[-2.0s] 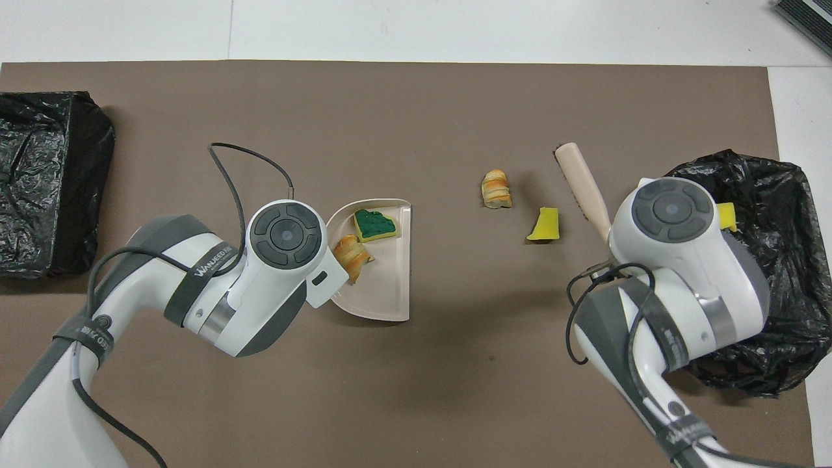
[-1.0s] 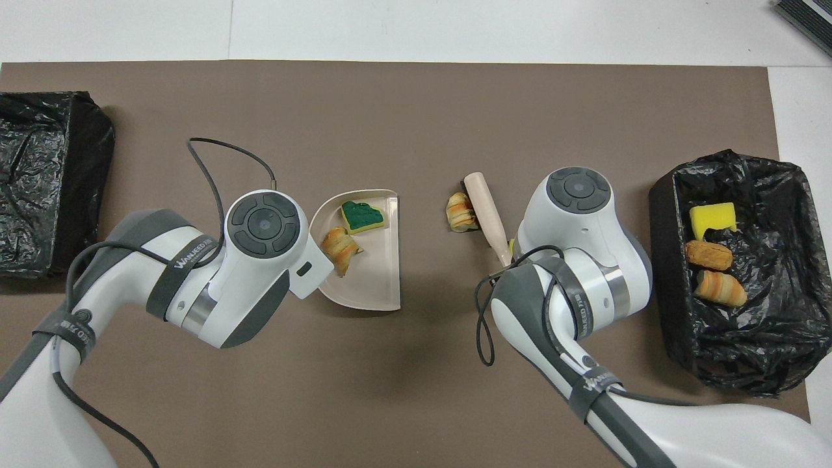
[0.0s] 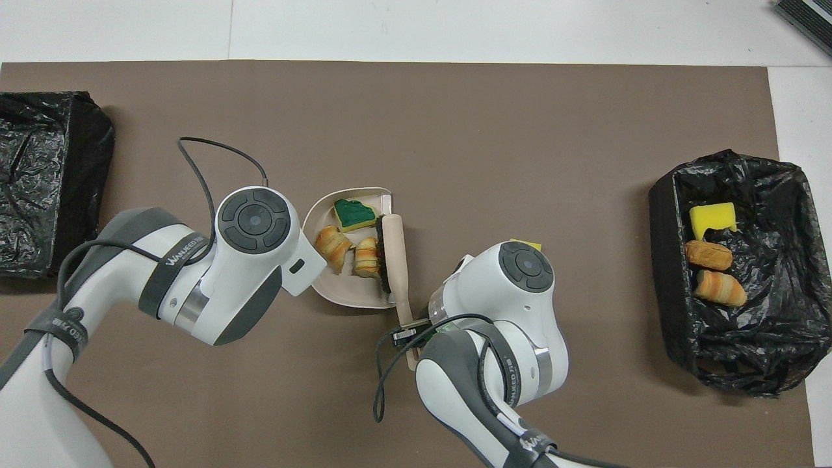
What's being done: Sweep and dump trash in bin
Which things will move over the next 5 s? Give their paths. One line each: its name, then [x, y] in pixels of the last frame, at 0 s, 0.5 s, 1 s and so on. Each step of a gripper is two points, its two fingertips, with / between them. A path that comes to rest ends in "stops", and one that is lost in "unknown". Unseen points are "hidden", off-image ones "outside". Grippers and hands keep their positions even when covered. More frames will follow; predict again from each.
beige dustpan: [342, 248] [341, 248] [336, 247] [345, 250] [353, 252] [353, 250] [343, 245] [329, 242] [304, 216] [135, 167] [4, 151]
beige hand brush: [402, 295] [434, 284] [546, 276] [566, 287] [513, 299] [440, 313] [407, 319] [400, 315] [481, 310] [568, 293] [491, 320]
green-topped yellow sponge: [355, 214] [354, 214] [349, 213] [358, 217] [366, 218] [365, 217] [357, 211] [345, 208] [318, 186] [157, 132] [6, 114]
toy croissant: [333, 246] [331, 246] [326, 245] [335, 249] [343, 250] [343, 249] [335, 243] [321, 238] [296, 217] [136, 172] [1, 160]
striped bread roll: [368, 257] [366, 257] [361, 256] [369, 260] [377, 261] [376, 259] [365, 253] [350, 251] [327, 227] [170, 177] [15, 160]
yellow sponge piece: [524, 254] hidden [524, 254] [524, 254] [479, 264] [414, 277] [381, 279] [367, 278] [346, 253] [192, 209] [31, 195]
robot's left gripper: [269, 253]/[268, 236] [266, 253]/[266, 236] [261, 253]/[261, 236] [280, 258]/[279, 241] [282, 259]/[281, 241] [275, 256]/[275, 239] [258, 245]/[259, 228] [244, 237]/[243, 220] [181, 212]/[180, 194] [13, 189]/[8, 168] outside
robot's right gripper: [410, 341]/[398, 344] [509, 334]/[494, 337] [624, 313]/[609, 315] [572, 332]/[558, 334] [476, 350]/[462, 351] [424, 366]/[411, 365] [398, 368]/[384, 368] [457, 371]/[442, 372] [545, 358]/[529, 359] [588, 351]/[572, 352] [497, 381]/[481, 381]

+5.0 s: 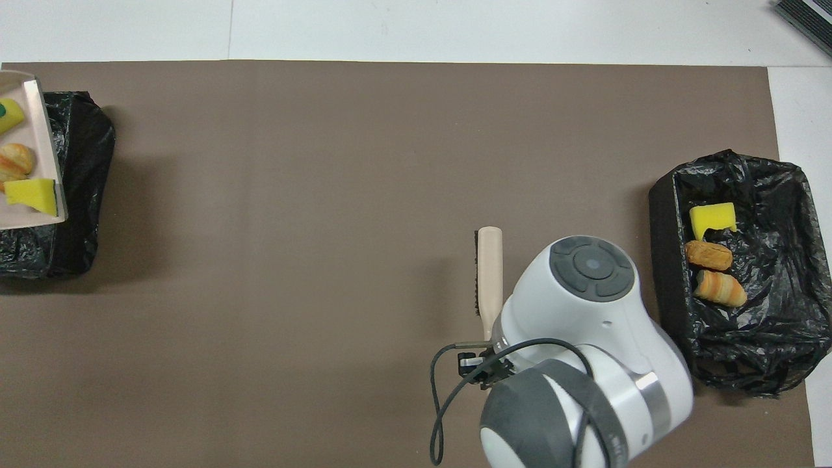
beige dustpan: [4, 151] [3, 156] [2, 160] [3, 135] [29, 164] [160, 175] [289, 168] [367, 155] [396, 147] [393, 150] [391, 153]
beige hand brush: [491, 320] [444, 330] [411, 354] stops
green-topped yellow sponge: [6, 114] [2, 121] [8, 131] [39, 133] hidden hidden [39, 133] stops
striped bread roll: [16, 160] [3, 165] [7, 179] [36, 190] hidden hidden [36, 190] stops
yellow sponge piece: [31, 195] [15, 201] [24, 216] [33, 224] stops
robot's left gripper: outside outside outside outside outside [118, 174]/[120, 156] [249, 203]/[240, 188] [336, 214]/[321, 206] [390, 207]/[373, 205] [404, 200]/[387, 201] [397, 191]/[365, 192]
robot's right gripper: [499, 381]/[483, 381] [431, 394]/[416, 394] [420, 410]/[405, 410] [419, 409]/[405, 409] [437, 396]/[389, 397] [514, 311]/[459, 313] [647, 219]/[583, 218] [726, 214]/[650, 208] outside/[764, 217] outside/[777, 246] [827, 252]/[752, 248]

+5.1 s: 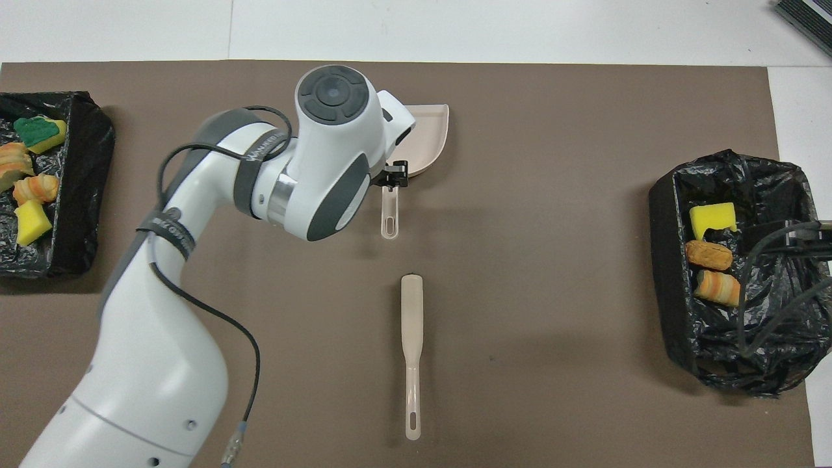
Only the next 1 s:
robot's left gripper: [384, 181]/[340, 181] [256, 209]/[197, 203] [161, 215]/[95, 203]
robot's right gripper: [819, 251]/[744, 247] [814, 237]/[740, 232] [821, 236]/[748, 230]

